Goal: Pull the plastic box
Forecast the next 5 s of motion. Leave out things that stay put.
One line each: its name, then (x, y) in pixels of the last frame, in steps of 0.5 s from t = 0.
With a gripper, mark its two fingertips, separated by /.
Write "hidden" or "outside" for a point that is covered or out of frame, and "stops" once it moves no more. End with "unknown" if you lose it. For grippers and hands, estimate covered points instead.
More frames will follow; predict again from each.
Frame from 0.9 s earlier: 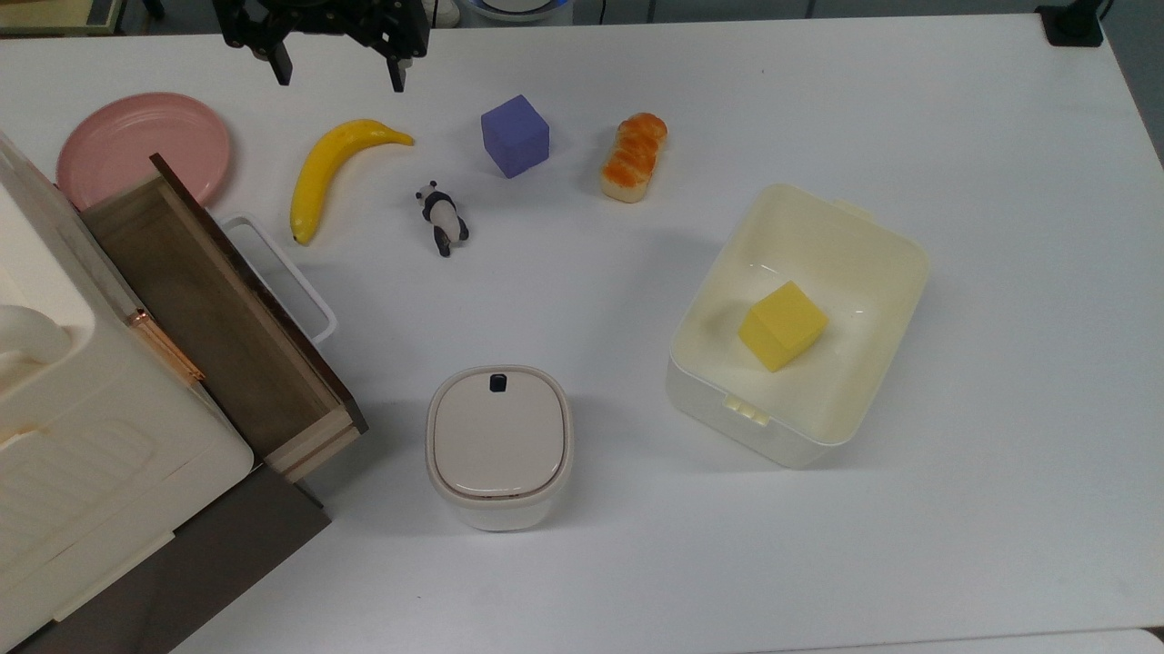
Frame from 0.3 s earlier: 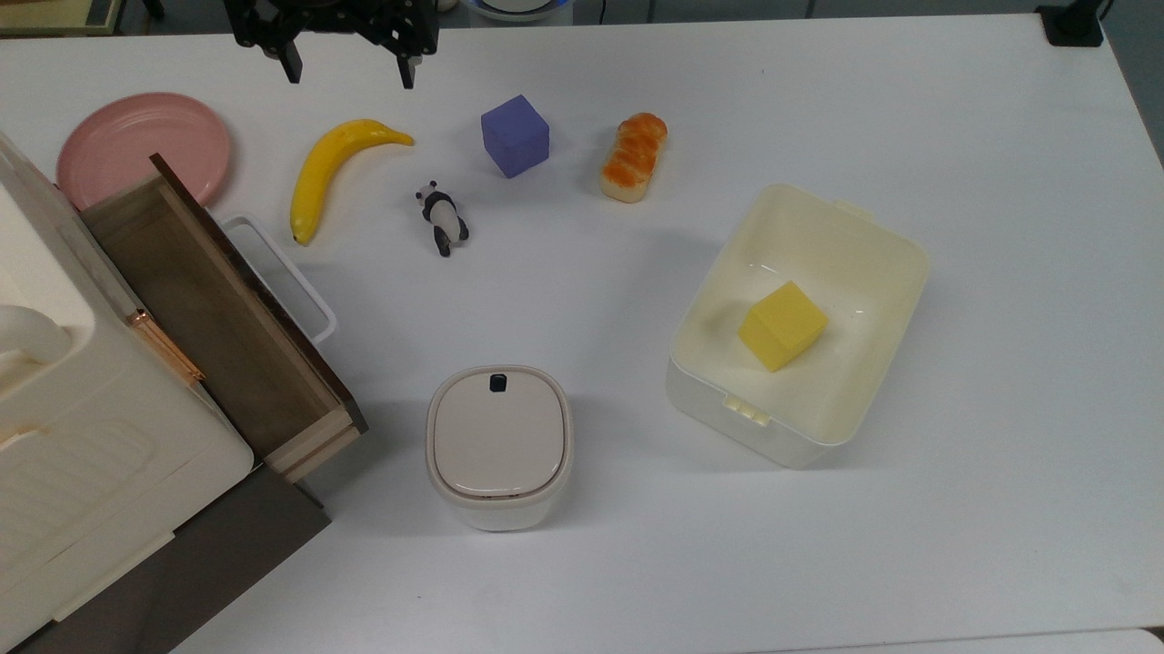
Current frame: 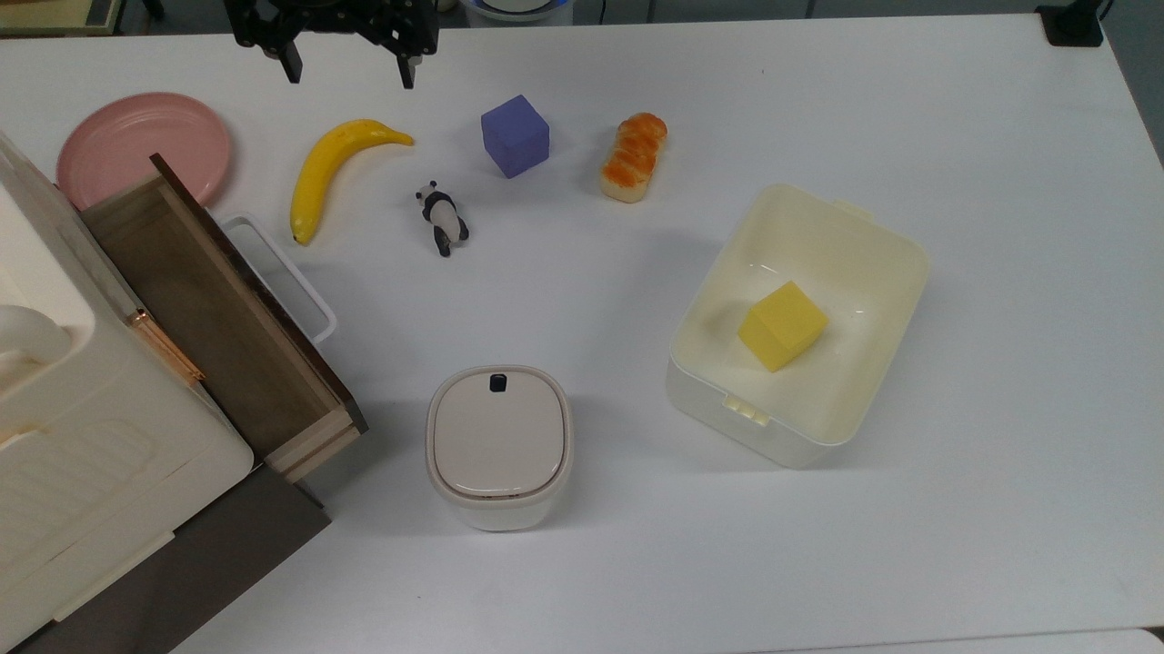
gripper: (300, 76)/(403, 82) (297, 79)/(400, 79) (315, 91)/(412, 79) (334, 92)/(423, 68) (382, 141)/(457, 107) (436, 146)/(505, 107) (485, 149)/(553, 116) (562, 172)/(646, 165) (667, 216)/(750, 193) (689, 276)/(752, 234) (706, 308)/(754, 258)

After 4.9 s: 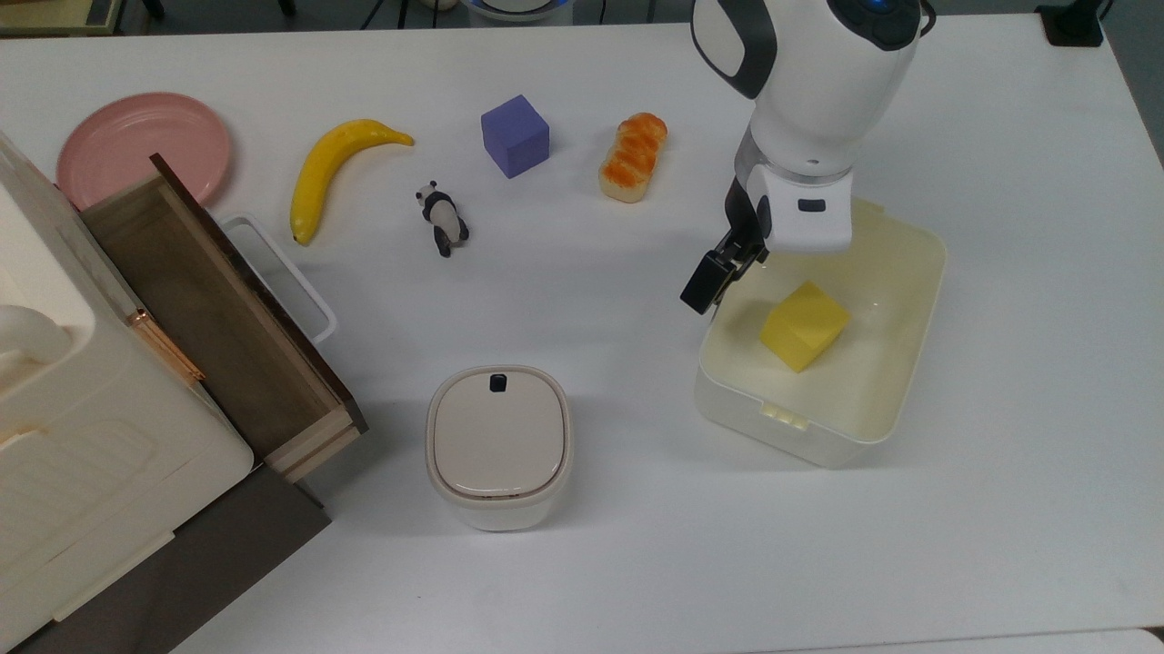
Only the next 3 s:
translucent cream plastic box: (820, 327) (808, 322) (804, 320) (792, 320) (776, 316) (765, 315) (760, 316)
yellow cube: (804, 325) (789, 320) (784, 318) (775, 317) (762, 313) (750, 314) (746, 316)
gripper: (707, 306)/(756, 257) (687, 305)/(733, 252) (727, 303)/(767, 248) (736, 319)/(772, 265) (673, 231)/(718, 177) (678, 214)/(733, 169) (618, 180)/(698, 158)

